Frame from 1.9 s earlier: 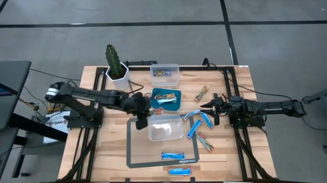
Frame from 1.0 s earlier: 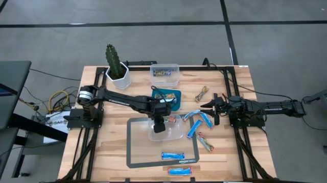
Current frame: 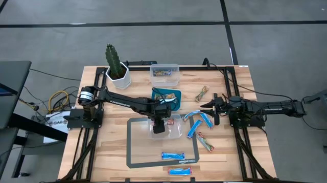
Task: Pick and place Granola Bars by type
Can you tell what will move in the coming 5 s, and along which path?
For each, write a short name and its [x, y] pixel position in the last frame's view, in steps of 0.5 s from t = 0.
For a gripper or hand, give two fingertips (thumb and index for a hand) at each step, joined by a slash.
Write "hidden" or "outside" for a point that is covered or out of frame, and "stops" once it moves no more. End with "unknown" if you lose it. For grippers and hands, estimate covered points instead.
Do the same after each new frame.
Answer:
blue granola bar: [173, 156] [173, 156] [173, 156] [173, 156] [173, 156] [173, 156] [173, 156] [174, 157] [173, 155] [170, 151] [168, 147]
robot's left gripper: [162, 117]/[163, 123] [162, 128]/[162, 135] [156, 151]/[153, 158] [161, 150]/[159, 157] [170, 150]/[168, 157] [171, 151]/[169, 158] [170, 153]/[168, 159] [169, 156]/[168, 158] [168, 156]/[167, 159] [165, 155]/[164, 157] [161, 148]/[160, 151]

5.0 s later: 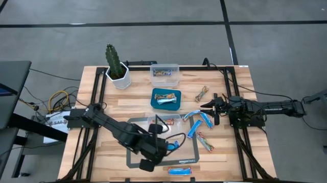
blue granola bar: [168, 147] [169, 119] [171, 91] [171, 72] [170, 62] [166, 66] [162, 71] [162, 77] [162, 79] hidden hidden
human hand: outside outside outside outside [158, 179]/[149, 173] [163, 163]/[157, 152] [165, 159]/[158, 147] [165, 163]/[159, 150] [164, 181]/[157, 167] outside outside
robot's left gripper: [161, 148]/[160, 151] [160, 138]/[159, 141] [166, 97]/[167, 99] [164, 69]/[164, 71] [167, 65]/[168, 67] [164, 67]/[165, 68] [159, 71]/[159, 72] [159, 70]/[160, 73] [160, 72]/[160, 76] [164, 91]/[163, 96] [167, 111]/[165, 116]

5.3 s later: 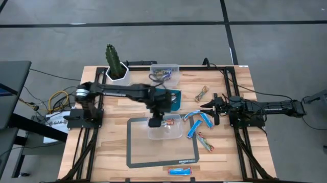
robot's left gripper: [164, 115]/[163, 120] [146, 121]/[146, 125] [137, 122]/[136, 127] [133, 115]/[133, 120] [133, 112]/[132, 118] [130, 111]/[129, 116] [128, 106]/[128, 111] stops

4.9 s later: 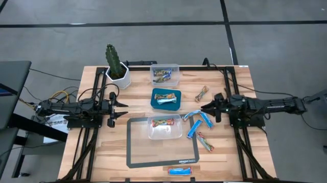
granola bar with red wrapper ends: [180, 171] [180, 171] [180, 171] [180, 171] [180, 171] [180, 171] [180, 171] [180, 171] [179, 170] [177, 171] [170, 167]
robot's right gripper: [201, 110]/[201, 108] [195, 131]/[194, 127] [190, 156]/[187, 147] [189, 168]/[186, 158] [185, 172]/[183, 163] [183, 172]/[182, 162] [183, 178]/[181, 168] [181, 173]/[180, 164] [181, 171]/[182, 167] [180, 171]/[180, 169] [171, 169]/[171, 167]

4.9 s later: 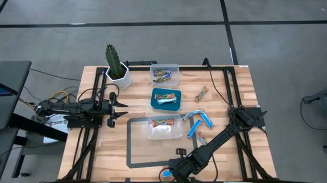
granola bar with red wrapper ends: [174, 172] [153, 149] [158, 122] [163, 126] [166, 130] stops
robot's right gripper: [175, 172]/[175, 170] [155, 150]/[155, 148] [161, 124]/[161, 122] [166, 116]/[166, 114] [167, 120]/[167, 119] [170, 120]/[171, 118] [193, 121]/[194, 116] [202, 134]/[206, 128] [205, 142]/[209, 136] [203, 144]/[208, 138] [204, 144]/[207, 140]

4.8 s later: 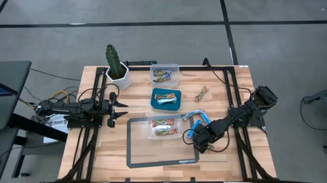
granola bar with red wrapper ends: [205, 142] [203, 141] [200, 139] [191, 131] [177, 124] [167, 126] hidden hidden [162, 128] stops
robot's right gripper: [203, 144]/[207, 139] [204, 143]/[205, 141] [199, 141]/[200, 140] [186, 134]/[186, 132] [172, 122]/[173, 120] [169, 124]/[169, 123] [166, 126]/[166, 125] [167, 128]/[167, 126] [167, 129]/[166, 124] [184, 118]/[185, 113] [198, 113]/[202, 109]

